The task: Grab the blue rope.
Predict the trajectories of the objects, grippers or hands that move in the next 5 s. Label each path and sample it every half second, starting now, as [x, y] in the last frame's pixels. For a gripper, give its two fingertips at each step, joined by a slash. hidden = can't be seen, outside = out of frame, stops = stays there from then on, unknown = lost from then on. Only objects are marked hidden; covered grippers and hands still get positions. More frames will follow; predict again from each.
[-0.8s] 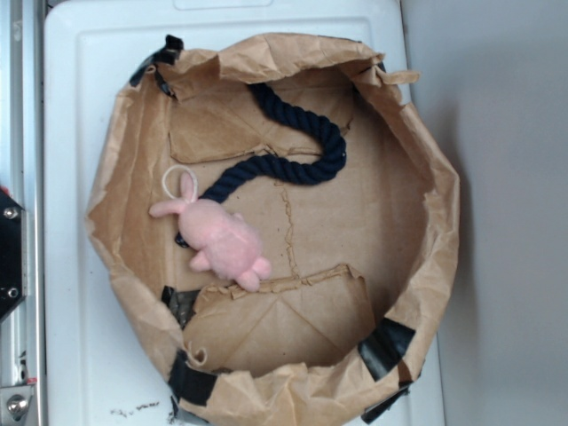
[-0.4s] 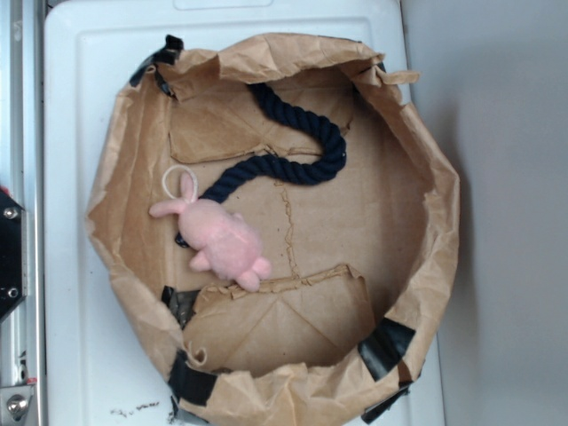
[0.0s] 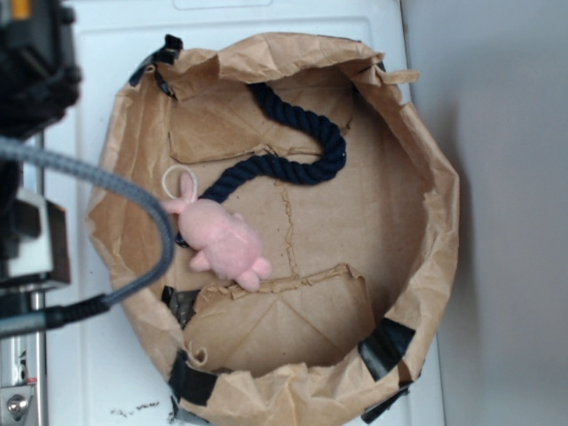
dark blue rope: [280, 160] [280, 160] [280, 160] [280, 160] [280, 160] [280, 160] [280, 160] [280, 160] [280, 160] [274, 169] [265, 185]
pink plush bunny: [218, 237] [218, 237] [218, 237] [218, 237] [218, 237] [218, 237] [218, 237] [218, 237] [218, 237] [215, 243] [203, 252]
black robot gripper: [55, 262]/[55, 169] [53, 260]/[53, 166] [159, 248]/[162, 162] [240, 247]/[242, 163] [260, 255]/[261, 169] [272, 261]/[272, 174] [272, 263]/[272, 176] [283, 248]/[277, 164] [292, 238]/[284, 155] [284, 245]/[280, 167] [261, 261]/[262, 188]

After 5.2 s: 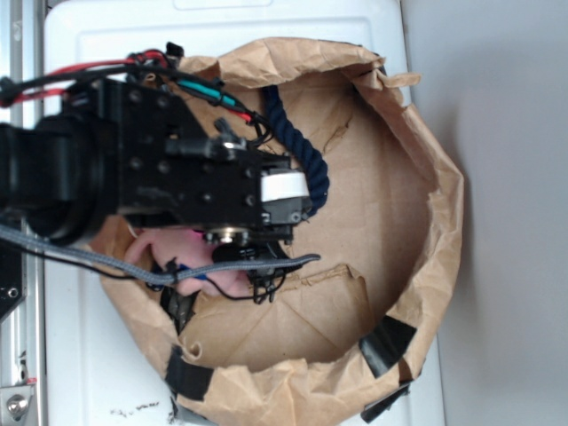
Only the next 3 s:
dark blue rope: [261, 192] [260, 194] [262, 193] [262, 193] [264, 193] [272, 186] [277, 181]
black robot gripper: [249, 268]/[251, 195] [243, 269]/[246, 204] [262, 258]/[258, 193] [277, 258]/[270, 179] [290, 253]/[283, 174] [293, 225]/[289, 184] [299, 210]/[296, 189]

